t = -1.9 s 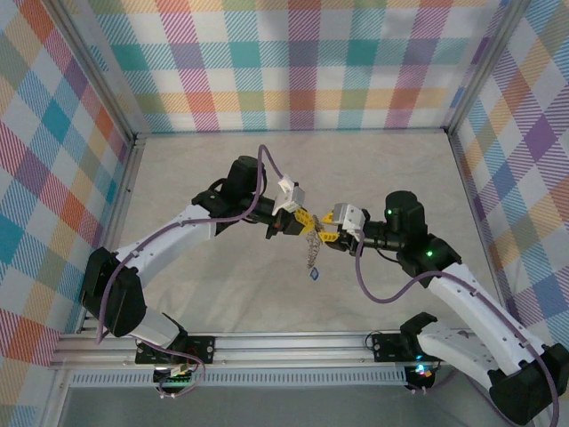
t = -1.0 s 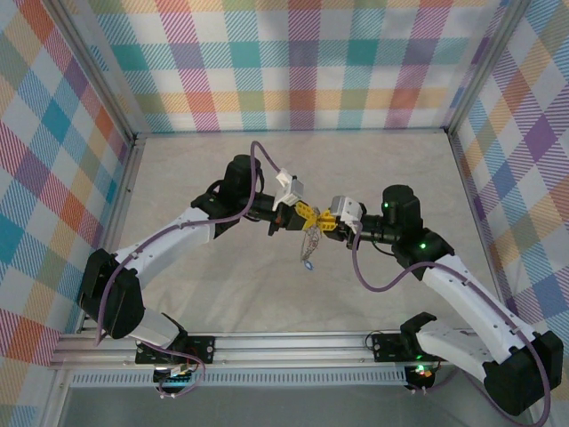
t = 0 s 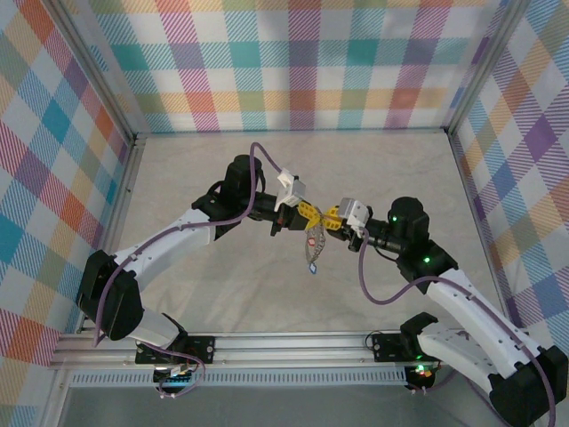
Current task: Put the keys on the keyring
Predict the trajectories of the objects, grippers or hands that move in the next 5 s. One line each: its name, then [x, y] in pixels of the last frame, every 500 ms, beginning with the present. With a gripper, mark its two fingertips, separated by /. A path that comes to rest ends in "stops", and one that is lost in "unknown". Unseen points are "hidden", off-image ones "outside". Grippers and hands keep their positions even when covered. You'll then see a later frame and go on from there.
large metal keyring plate: [315, 235] [317, 236] [315, 236] [314, 238] [314, 241] [313, 243] [311, 244] [312, 246] [310, 242] [311, 240] [314, 221]
key with blue tag: [313, 268] [309, 271] [311, 270] [315, 271] [316, 276] [312, 278] [307, 280] [309, 280] [303, 275] [312, 276] [327, 250]
key with red tag: [311, 242] [323, 246] [309, 244] [302, 246] [302, 254] [305, 254] [308, 255] [309, 255] hidden [304, 254] [318, 240]
robot's left gripper: [319, 220]/[319, 220] [318, 221]/[318, 222] [318, 220]/[318, 220] [318, 221]/[318, 221] [315, 226]/[315, 226] [314, 228]/[314, 228] [312, 231]/[312, 231] [311, 232]/[311, 232] [311, 229]/[311, 229] [311, 229]/[311, 229] [300, 223]/[301, 230]
robot's right gripper: [321, 221]/[324, 215] [326, 236]/[330, 225] [319, 235]/[324, 222] [315, 235]/[319, 222] [316, 240]/[318, 232] [315, 240]/[316, 237] [316, 236]/[316, 235] [318, 229]/[318, 228] [322, 224]/[322, 224] [326, 223]/[326, 223] [321, 195]/[321, 195]

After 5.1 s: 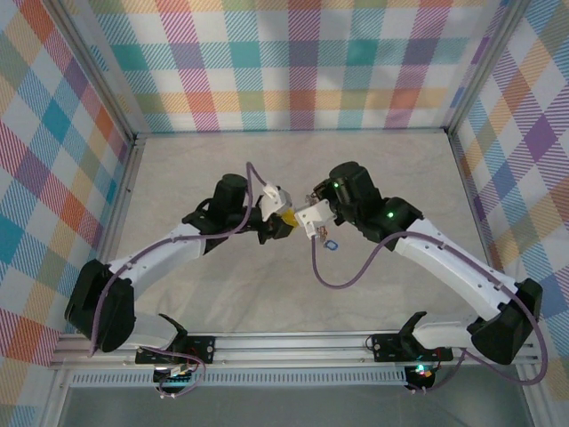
large metal keyring plate: [315, 216] [310, 210] [305, 204] [285, 237] [261, 246] [273, 250] [291, 251] [299, 251] stops
key with blue tag: [330, 244] [329, 236] [327, 228] [306, 257] [277, 271] [282, 281] [296, 282] [301, 282] stops
key with red tag: [322, 237] [307, 228] [293, 219] hidden [253, 249] [246, 248] [261, 247] [266, 246] stops
robot's left gripper: [295, 217]/[297, 224] [236, 185]/[252, 191] [190, 197]/[222, 192] [187, 199]/[218, 194] [184, 199]/[216, 195] [185, 200]/[217, 196] [186, 201]/[218, 198] [192, 202]/[223, 201] [185, 196]/[218, 196] [175, 181]/[211, 185] [187, 210]/[218, 212]
robot's right gripper: [320, 189]/[320, 189] [315, 171]/[315, 170] [318, 168]/[317, 168] [288, 212]/[288, 211] [273, 232]/[273, 232] [305, 239]/[305, 238] [330, 249]/[330, 248] [341, 250]/[342, 242] [349, 224]/[366, 196] [369, 200]/[404, 190] [377, 219]/[408, 217]

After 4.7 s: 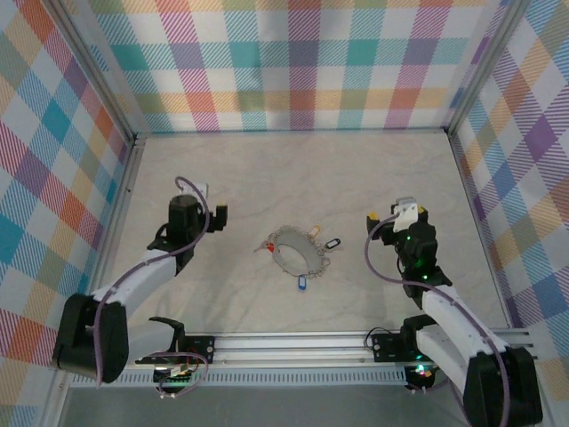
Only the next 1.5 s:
robot's left gripper: [186, 202]/[218, 205] [184, 209]/[215, 210] stops

